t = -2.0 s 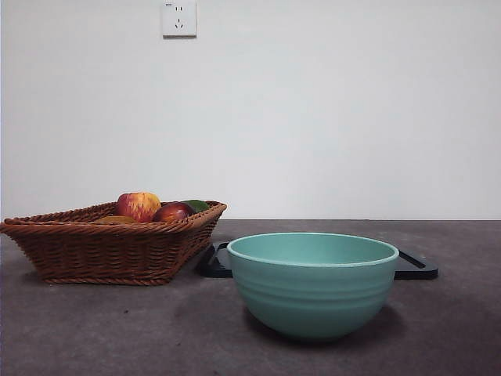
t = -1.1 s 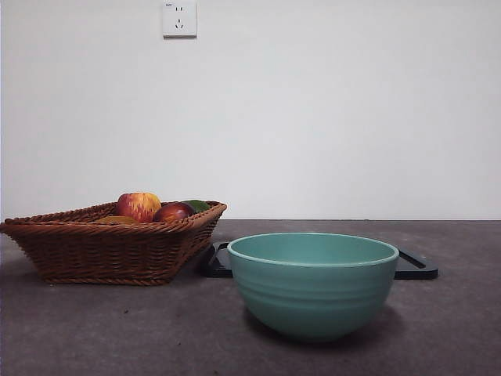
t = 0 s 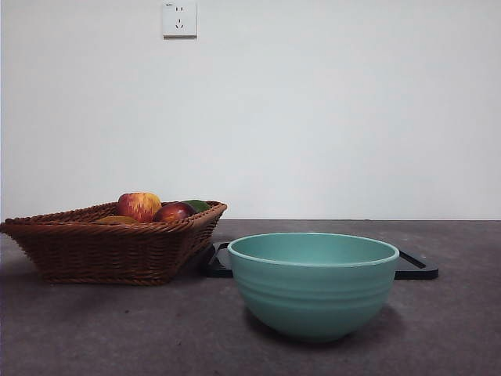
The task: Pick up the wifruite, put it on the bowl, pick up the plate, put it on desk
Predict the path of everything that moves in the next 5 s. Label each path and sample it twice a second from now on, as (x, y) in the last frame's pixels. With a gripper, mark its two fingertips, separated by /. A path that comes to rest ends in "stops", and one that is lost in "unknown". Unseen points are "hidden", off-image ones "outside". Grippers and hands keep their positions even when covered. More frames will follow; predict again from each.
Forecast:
brown kiwi fruit: (114, 237) (114, 237) (114, 237) (114, 237) (114, 237) (121, 214) (177, 120) (275, 162) (301, 271) (312, 283) (317, 286)
left gripper: outside outside (40, 87)/(101, 56) (84, 183)/(142, 172) (91, 244)/(146, 237) (101, 221)/(143, 218) (153, 117)/(211, 119) (253, 163)/(317, 160) (286, 276)/(341, 279) (292, 246)/(348, 242) (235, 117)/(290, 107)

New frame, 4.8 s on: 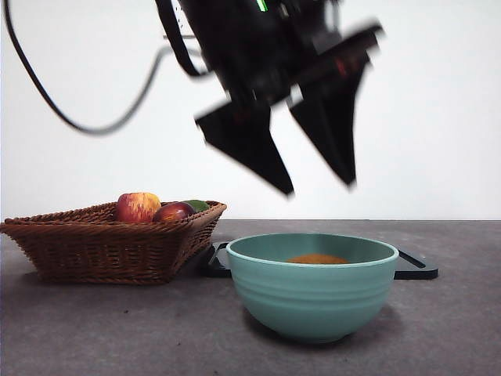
brown kiwi fruit: (317, 286) (317, 286) (317, 286) (317, 286) (317, 286) (317, 286) (314, 274) (304, 225) (302, 197) (303, 235) hidden
teal bowl: (312, 286) (313, 286) (313, 286) (313, 286) (313, 286) (314, 286) (311, 275) (301, 227) (298, 197) (299, 233) (299, 236)
left gripper: (290, 193)/(352, 185) (167, 24)/(213, 10) (58, 61)/(92, 0) (44, 67)/(76, 0) (36, 71)/(65, 0) stops
right gripper: outside outside outside outside (418, 153)/(477, 195) (385, 219)/(422, 236) (361, 250)/(379, 253) (347, 203)/(361, 206) (335, 181)/(344, 184) (334, 220)/(342, 221) (332, 156)/(351, 160)

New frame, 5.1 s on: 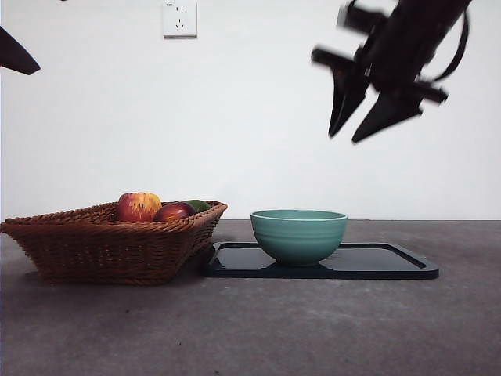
left gripper: (36, 71)/(65, 0) (36, 71)/(65, 0) (37, 71)/(63, 0) (38, 70)/(65, 0) (71, 73)/(97, 11) (183, 98)/(214, 56) (263, 146)/(295, 127) (288, 207)/(320, 206) (291, 236)/(319, 236) (294, 236)/(313, 235) (275, 135)/(301, 132)
right gripper: (331, 136)/(354, 142) (342, 41)/(366, 57) (400, 50)/(425, 70) (403, 42)/(426, 67) (414, 38)/(435, 60) (453, 16)/(465, 29) (474, 4)/(482, 11) outside outside outside outside

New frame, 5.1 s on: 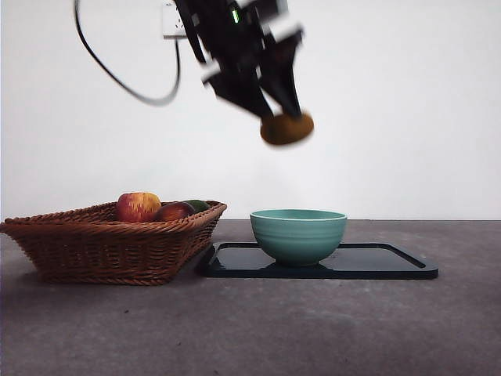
brown kiwi fruit: (287, 128) (186, 2) (124, 82) (122, 193) (122, 237) stops
left gripper: (272, 121)/(300, 117) (170, 1)/(206, 1) (100, 70)/(143, 70) (100, 183)/(139, 187) (101, 229)/(139, 233) (95, 206)/(145, 206) (87, 105)/(139, 86) (66, 37)/(112, 0) (51, 44)/(92, 0) (45, 46)/(86, 0) (45, 46)/(86, 0)
right gripper: outside outside outside outside outside outside outside outside outside (376, 32)/(421, 57) (345, 111)/(385, 125)

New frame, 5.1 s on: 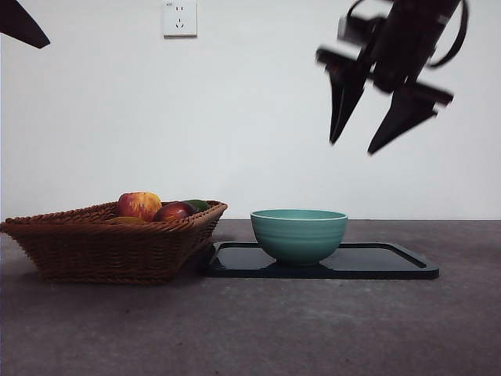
teal bowl: (299, 237) (299, 237) (302, 233) (313, 108) (321, 84) (301, 226) (302, 284) (303, 289) stops
right gripper: (332, 143)/(370, 153) (327, 215)/(359, 223) (336, 226)/(348, 229) (352, 104)/(361, 107) (366, 78)/(381, 84) (343, 208)/(360, 212) (336, 263)/(363, 268) (319, 255)/(372, 268) (312, 195)/(387, 220) (352, 101)/(411, 128) (427, 12)/(444, 32)

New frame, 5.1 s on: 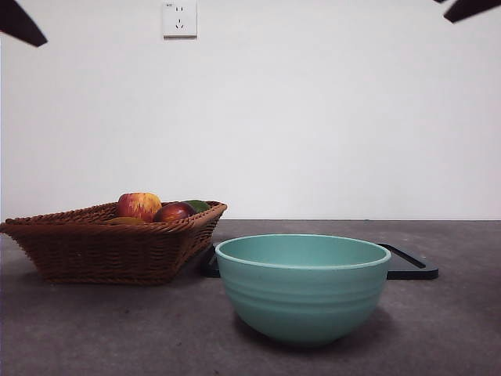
left gripper: (43, 44)/(78, 0) (54, 22)/(63, 13) (56, 18)/(64, 10) outside outside outside outside outside outside outside outside

